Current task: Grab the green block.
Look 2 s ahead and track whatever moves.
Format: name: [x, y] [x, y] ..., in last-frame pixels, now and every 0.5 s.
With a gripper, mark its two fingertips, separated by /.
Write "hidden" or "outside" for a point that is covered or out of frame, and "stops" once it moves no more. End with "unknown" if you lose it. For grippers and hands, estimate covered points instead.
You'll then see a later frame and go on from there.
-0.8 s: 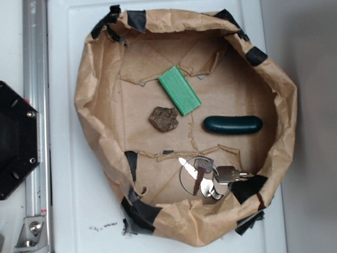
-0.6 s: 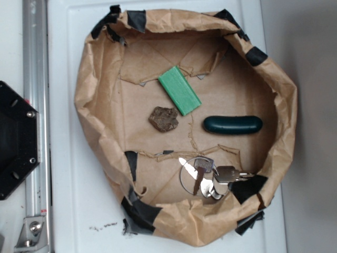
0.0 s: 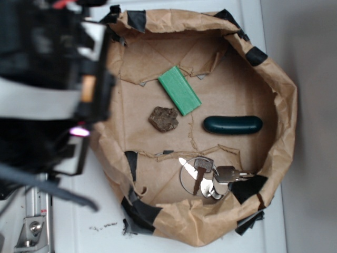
brown rock: [164, 119] hidden hidden hidden [186, 136]
robot gripper: [97, 47]/[84, 137] [157, 61]/[143, 127] [195, 72]/[181, 123] [192, 82]/[182, 118] [179, 78]/[171, 102]

